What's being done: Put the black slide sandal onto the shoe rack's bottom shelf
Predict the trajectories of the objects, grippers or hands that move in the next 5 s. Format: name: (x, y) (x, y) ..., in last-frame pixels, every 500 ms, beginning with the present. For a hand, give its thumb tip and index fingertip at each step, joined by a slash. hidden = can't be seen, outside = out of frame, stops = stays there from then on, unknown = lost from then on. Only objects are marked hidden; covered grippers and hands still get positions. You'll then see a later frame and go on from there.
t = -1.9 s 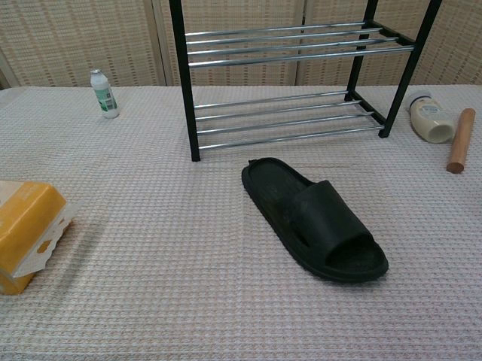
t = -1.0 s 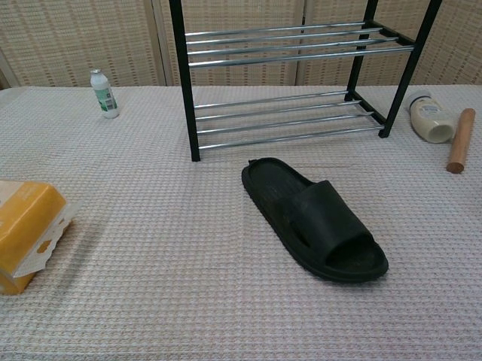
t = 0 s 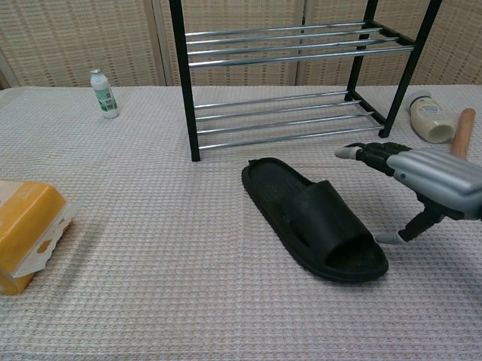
black slide sandal: (313, 221) (289, 223) (287, 224) (287, 224) (286, 224) (290, 213) (285, 213) (280, 216) (279, 214) (276, 209) (275, 207)
five-fingered robot hand: (377, 238)/(336, 153) (319, 267)/(269, 174) (342, 233)/(293, 142) (344, 232)/(292, 155) (327, 229)/(286, 177) (319, 225)/(295, 178) (329, 225)/(297, 158) (329, 217)/(285, 147) (329, 214)/(283, 153) (353, 228)/(303, 165) (364, 234)/(315, 166)

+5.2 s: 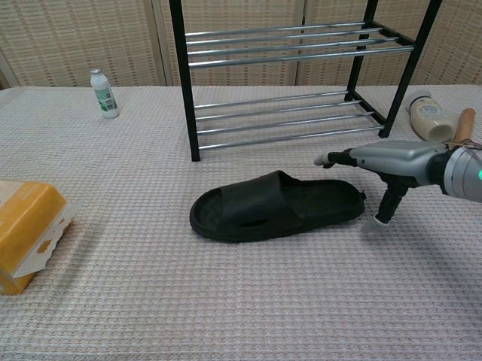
black slide sandal: (275, 207) (275, 207) (275, 207) (275, 207) (276, 203) (278, 197) (310, 146) (309, 116) (289, 100) (290, 100) (285, 110)
five-fingered robot hand: (362, 232)/(315, 162) (336, 237)/(292, 169) (322, 234)/(282, 167) (319, 229)/(282, 162) (320, 222)/(286, 161) (319, 215)/(291, 165) (347, 166)/(325, 120) (336, 136)/(324, 96) (307, 120)/(305, 84) (304, 120)/(307, 86) (299, 128)/(304, 80)

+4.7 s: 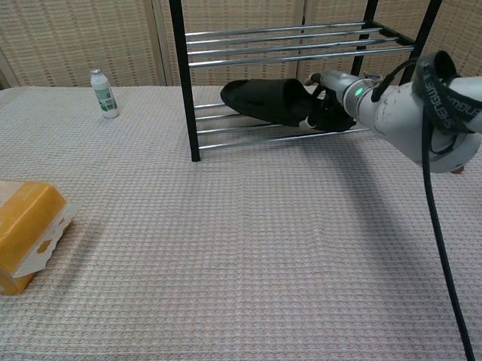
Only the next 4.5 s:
black slide sandal: (288, 104) (283, 114) (282, 117) (275, 115) (272, 115) (270, 115) (268, 115) (263, 113) stops
five-fingered robot hand: (300, 125)/(305, 83) (299, 130)/(303, 78) (310, 141)/(308, 85) (304, 151)/(299, 92) (297, 151)/(289, 90) (297, 148)/(288, 86) (292, 158)/(285, 99) (284, 160)/(272, 99) (316, 155)/(298, 86) outside

